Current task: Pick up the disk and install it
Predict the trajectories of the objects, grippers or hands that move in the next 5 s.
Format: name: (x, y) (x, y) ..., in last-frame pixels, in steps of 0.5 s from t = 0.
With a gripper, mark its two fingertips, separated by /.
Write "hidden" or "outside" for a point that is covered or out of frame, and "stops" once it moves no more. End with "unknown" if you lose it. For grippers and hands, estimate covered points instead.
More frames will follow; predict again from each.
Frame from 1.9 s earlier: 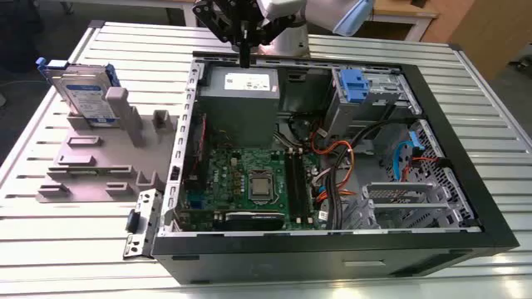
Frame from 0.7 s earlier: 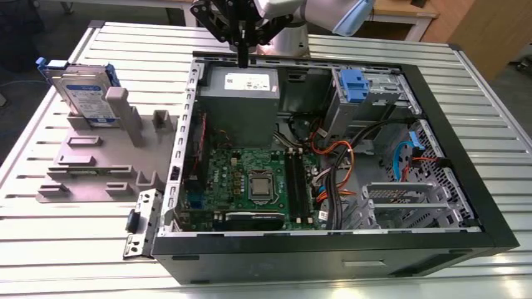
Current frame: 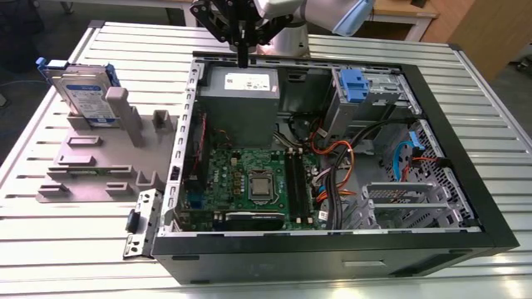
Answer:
gripper: (245, 67)/(244, 67) (243, 67)/(242, 67) (242, 67)/(242, 67) (241, 67)/(241, 67) (237, 67)/(237, 66) (235, 66)/(234, 66) (234, 66)/(234, 66) stops

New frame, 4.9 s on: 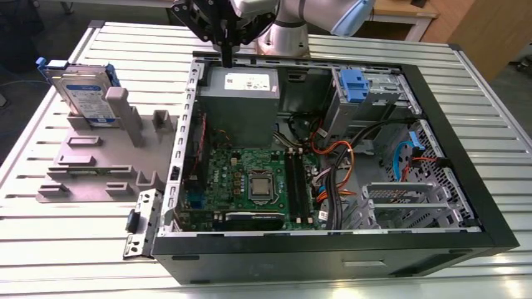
gripper: (231, 66)/(230, 66) (230, 66)/(229, 66) (229, 66)/(229, 66) (228, 66)/(227, 66) (227, 66)/(226, 66) (226, 66)/(226, 66) (225, 66)/(225, 66) (222, 66)/(222, 66) (217, 66)/(217, 66) (213, 66)/(212, 66) (210, 66)/(209, 66)

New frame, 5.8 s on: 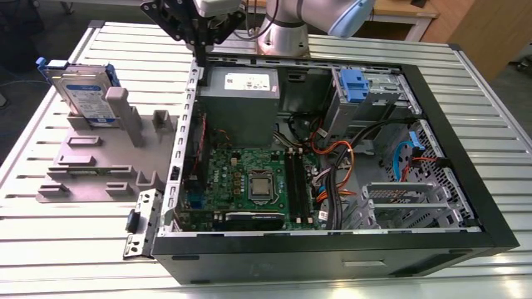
gripper: (206, 66)/(205, 66) (201, 66)/(201, 66) (196, 65)/(195, 65) (193, 64)/(193, 63) (193, 64)/(192, 63) (191, 63)/(190, 63) (188, 63)/(188, 63) (187, 63)/(186, 63) (185, 63)/(185, 63) stops

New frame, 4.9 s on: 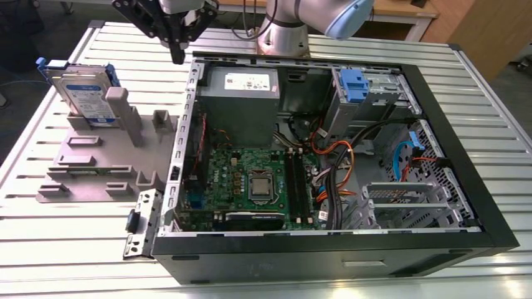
gripper: (183, 63)/(182, 63) (181, 63)/(181, 63) (180, 63)/(179, 63) (178, 64)/(178, 63) (177, 64)/(176, 63) (174, 63)/(173, 63) (169, 63)/(169, 63) (165, 62)/(165, 62) (163, 62)/(162, 62) stops

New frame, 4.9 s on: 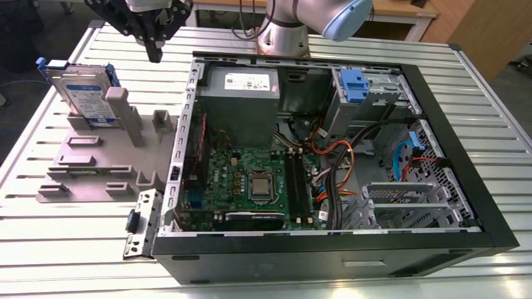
gripper: (160, 62)/(160, 62) (158, 62)/(158, 62) (157, 62)/(156, 62) (156, 62)/(155, 62) (155, 62)/(154, 62) (154, 62)/(153, 62) (152, 62)/(152, 62) (151, 62)/(151, 62) stops

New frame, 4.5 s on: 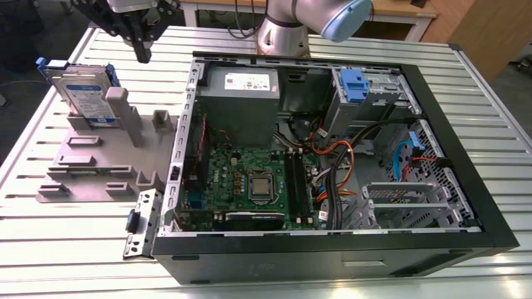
gripper: (149, 63)/(149, 63) (148, 63)/(147, 63) (145, 63)/(145, 62) (140, 62)/(139, 62) (132, 62)/(131, 62) (126, 61)/(125, 61) (122, 59)/(122, 59) (120, 56)/(119, 56) (112, 54)/(112, 54) (105, 53)/(105, 53) (98, 53)/(97, 53)

